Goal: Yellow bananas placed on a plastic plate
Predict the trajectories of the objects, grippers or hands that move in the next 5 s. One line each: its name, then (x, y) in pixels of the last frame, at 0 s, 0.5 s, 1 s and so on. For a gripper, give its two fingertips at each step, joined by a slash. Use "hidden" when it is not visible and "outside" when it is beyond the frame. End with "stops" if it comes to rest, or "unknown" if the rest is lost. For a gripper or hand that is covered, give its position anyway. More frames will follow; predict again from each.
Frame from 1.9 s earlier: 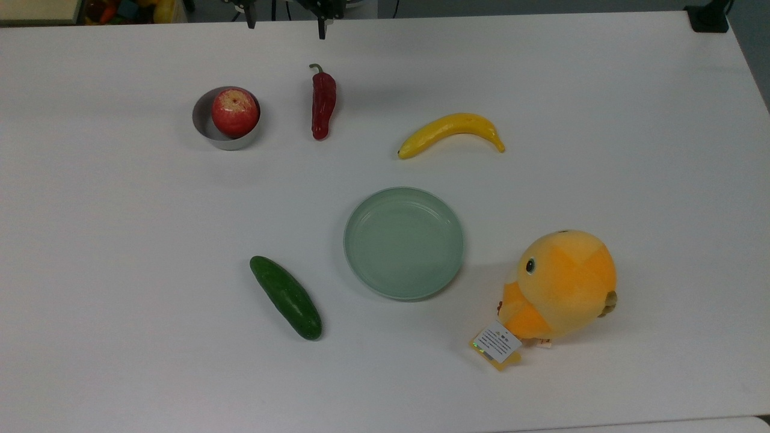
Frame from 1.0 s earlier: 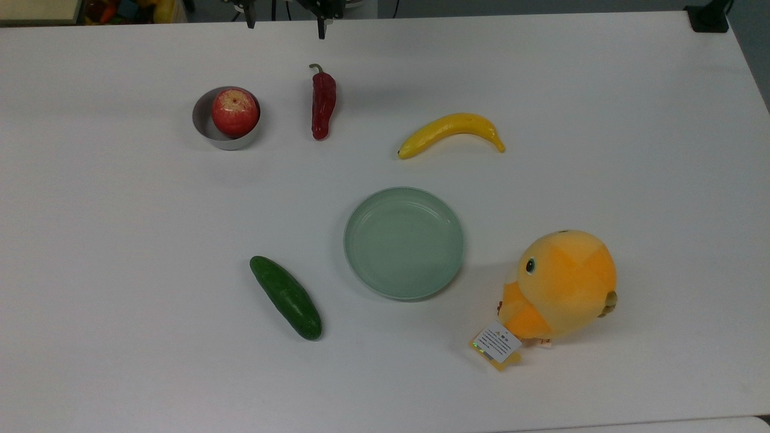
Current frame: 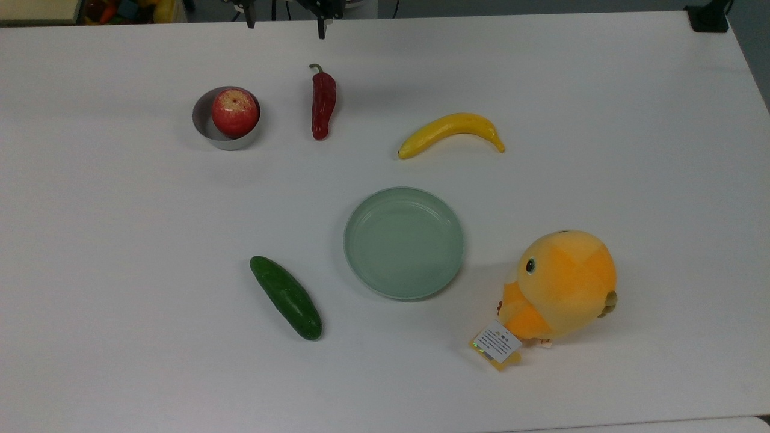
gripper: (256, 25)/(319, 35) (255, 25)/(319, 35) (255, 28)/(319, 35) (253, 30)/(317, 34) (306, 30)/(369, 35) (382, 37)/(441, 51) (397, 57)/(445, 84) (426, 83)/(466, 112) (432, 103)/(465, 132) (433, 114)/(461, 139) (440, 124)/(452, 135)

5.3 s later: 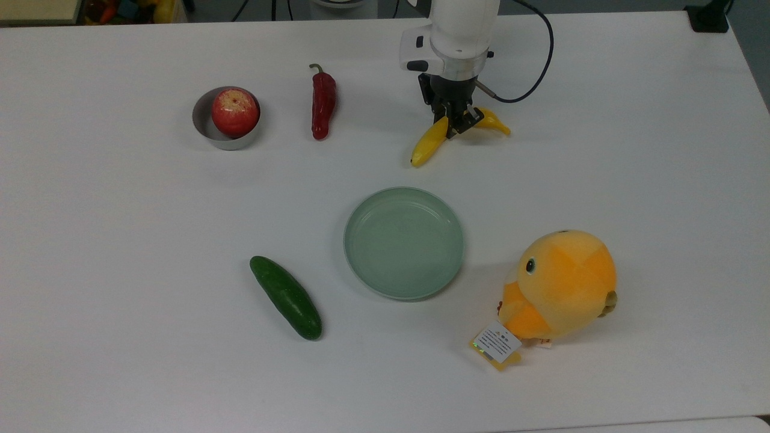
yellow banana: (455, 130) (458, 119) (442, 96) (390, 81) (342, 77) (352, 127) (374, 194) (391, 234) (398, 247) stops
gripper: (440, 125)/(452, 135) (445, 114)/(458, 125) (427, 88)/(444, 96) (354, 82)/(374, 85) (317, 77)/(338, 76) (327, 129)/(348, 127) (361, 202)/(381, 199) (376, 242)/(395, 239) (378, 250)/(398, 246) (360, 248)/(413, 239) (351, 236)/(409, 226)

